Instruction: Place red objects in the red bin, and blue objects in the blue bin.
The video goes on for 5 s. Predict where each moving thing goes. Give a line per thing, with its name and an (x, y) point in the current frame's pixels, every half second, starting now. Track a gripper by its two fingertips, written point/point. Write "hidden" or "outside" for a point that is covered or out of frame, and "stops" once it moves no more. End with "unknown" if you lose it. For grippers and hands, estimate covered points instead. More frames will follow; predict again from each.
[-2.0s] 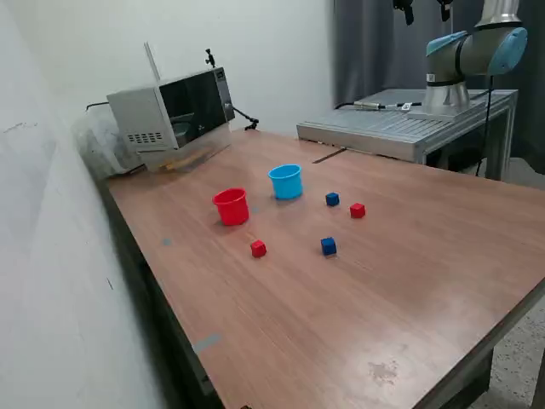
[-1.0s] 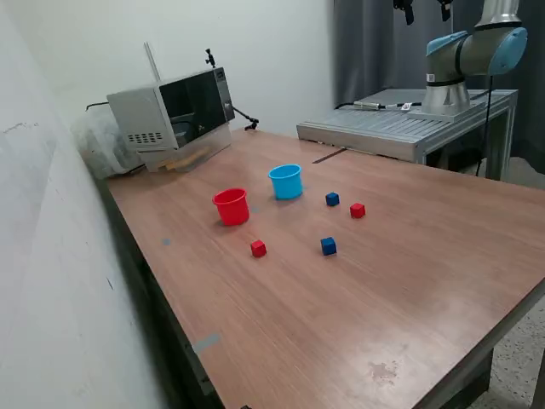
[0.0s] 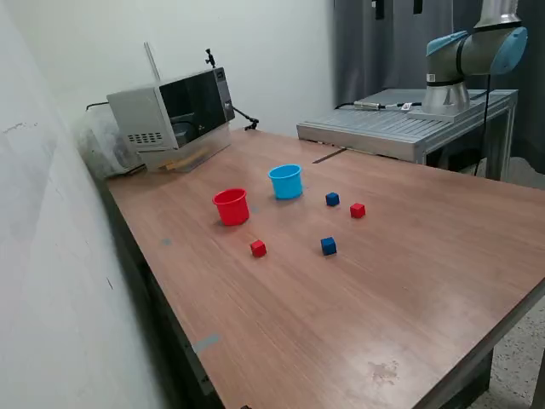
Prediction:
blue cube: (332, 199) (332, 199) (332, 199) (332, 199) (332, 199) (332, 199) (332, 199) (332, 199) (332, 199) (327, 180) (309, 151)
gripper: (380, 21)/(414, 15) (340, 70)/(368, 69) (320, 132)/(343, 137) (317, 160)/(336, 168) (322, 174)/(341, 183) (323, 182)/(343, 192) (326, 187)/(345, 197) (323, 189)/(343, 200) (333, 201)/(333, 201) (330, 190)/(330, 190) (313, 148)/(313, 148)

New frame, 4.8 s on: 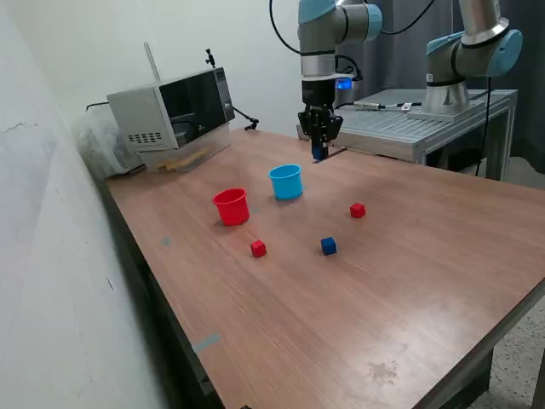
blue cube: (319, 153) (293, 149) (287, 156) hidden hidden hidden hidden hidden hidden hidden hidden
gripper: (321, 157)/(321, 157) (295, 152)/(295, 152) (286, 161)/(286, 161) (285, 161)/(285, 161) (282, 147)/(295, 155) (315, 107)/(340, 110) (357, 73)/(388, 72) (345, 113)/(373, 116) (327, 197)/(350, 212) (313, 222)/(330, 240) (314, 230)/(330, 249)

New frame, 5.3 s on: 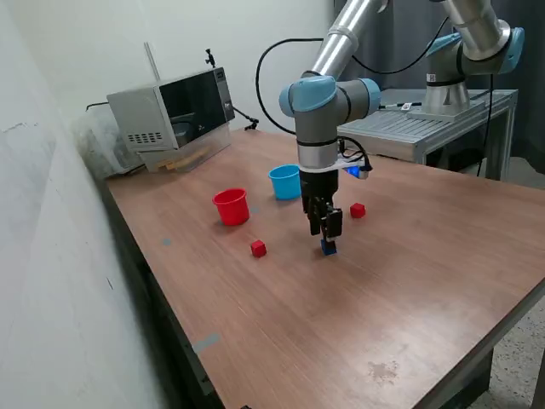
blue cube: (329, 246) (326, 225) (323, 204) (302, 177) (286, 164) (283, 174) hidden hidden hidden hidden hidden
gripper: (320, 239)/(327, 246) (327, 244)/(327, 244) (322, 210)/(322, 210) (301, 173)/(301, 173) (279, 157)/(279, 157) (278, 156)/(278, 156) (278, 147)/(286, 157) (303, 132)/(323, 139) (343, 124)/(374, 128) (356, 163)/(388, 167) (352, 191)/(382, 197)

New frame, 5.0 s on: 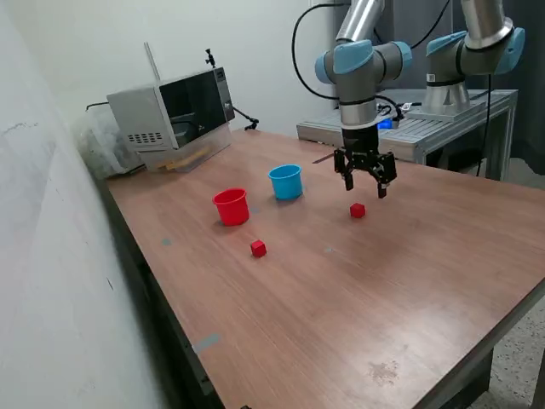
red cube: (358, 210) (358, 210) (358, 210) (357, 210) (357, 210) (346, 180) (306, 148) (246, 155) (230, 174) hidden hidden
gripper: (352, 191)/(382, 197) (347, 202)/(377, 210) (340, 204)/(368, 212) (340, 204)/(368, 212) (358, 212)/(358, 212) (349, 186)/(349, 186) (308, 146)/(308, 146) (242, 159)/(242, 159) (230, 181)/(230, 181) (229, 185)/(229, 185) (225, 178)/(231, 184)

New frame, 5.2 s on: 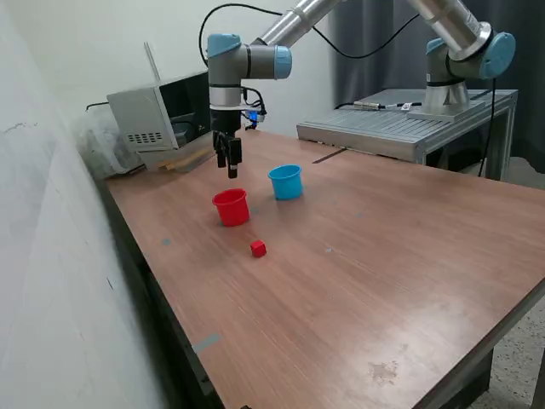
red cube: (258, 249) (258, 249) (258, 249) (258, 249) (258, 249) (258, 249) (258, 249) (258, 249) (257, 248) (250, 221) (239, 198)
gripper: (222, 168)/(233, 178) (243, 135)/(258, 141) (283, 114)/(309, 117) (296, 114)/(326, 117) (260, 157)/(287, 164) (246, 205)/(269, 216) (242, 226)/(262, 240) (246, 234)/(265, 248) (256, 246)/(256, 246) (248, 225)/(248, 225) (238, 190)/(238, 190)

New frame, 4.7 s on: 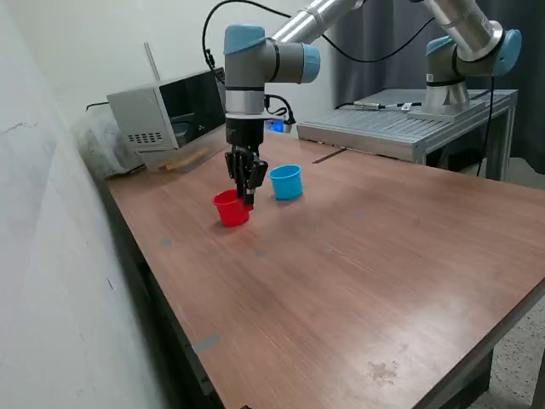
red cube: (245, 204) (236, 194) (226, 184) hidden hidden hidden hidden hidden hidden hidden hidden
gripper: (246, 205)/(246, 205) (229, 185)/(229, 185) (223, 181)/(223, 181) (226, 183)/(226, 183) (228, 162)/(239, 172) (269, 95)/(287, 98) (331, 45)/(359, 43) (364, 19)/(395, 15) (395, 21)/(429, 15) (406, 23)/(440, 17) (406, 23)/(439, 18)

